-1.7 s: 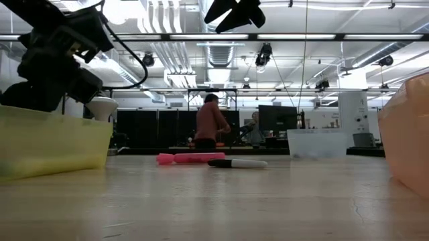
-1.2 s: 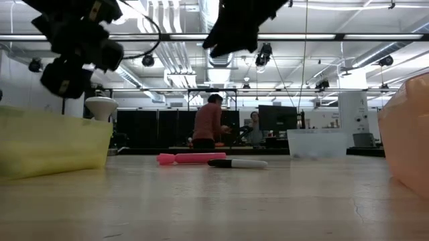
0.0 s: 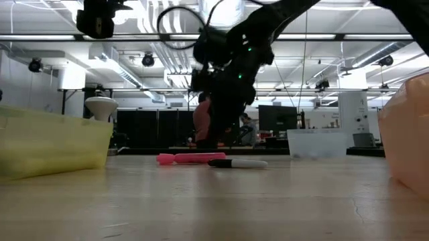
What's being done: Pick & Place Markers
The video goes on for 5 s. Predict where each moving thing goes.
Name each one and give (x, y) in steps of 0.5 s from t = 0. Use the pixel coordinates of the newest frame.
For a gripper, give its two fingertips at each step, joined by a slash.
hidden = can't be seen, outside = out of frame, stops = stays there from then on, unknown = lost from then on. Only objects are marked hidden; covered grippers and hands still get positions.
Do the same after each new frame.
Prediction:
pink highlighter: (191, 158) (188, 150) (167, 86) (151, 30) (149, 16) (134, 23) (62, 55) (13, 92) hidden hidden hidden
robot's left gripper: (131, 8)/outside outside (140, 19)/(142, 1) (142, 22)/(144, 4) (142, 16)/(142, 6) (137, 17)/(137, 11) (59, 33)/(59, 26) (6, 79)/(7, 74) (18, 107)/(20, 92) (46, 64)/(48, 43) outside
robot's right gripper: (207, 142)/(206, 144) (205, 166)/(205, 166) (181, 95)/(182, 97) (159, 24)/(160, 26) (159, 22)/(160, 25) (161, 25)/(165, 33) (178, 59)/(182, 69) (186, 85)/(191, 94) (186, 85)/(192, 96) (210, 119)/(217, 127) (240, 163)/(245, 165)

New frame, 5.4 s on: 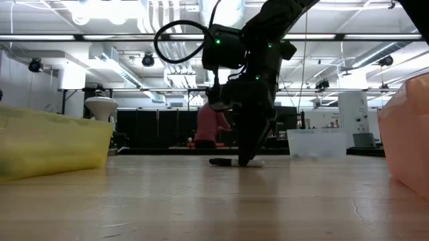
grey marker with black cap: (237, 163) (262, 136) (293, 120) hidden hidden hidden hidden hidden hidden hidden hidden
robot's left gripper: outside outside outside outside outside outside (130, 25)/(130, 25) (128, 27)/(128, 26) (119, 36)/(119, 36) (111, 45)/(111, 45) (113, 46)/(112, 45)
robot's right gripper: (244, 171)/(245, 171) (254, 132)/(255, 133) (295, 121)/(297, 121) (319, 138)/(326, 138) (277, 109)/(283, 112) (231, 38)/(232, 39) (279, 27)/(279, 27) (319, 44)/(319, 45) (337, 46)/(337, 46) (335, 59)/(335, 59) (333, 68)/(333, 69)

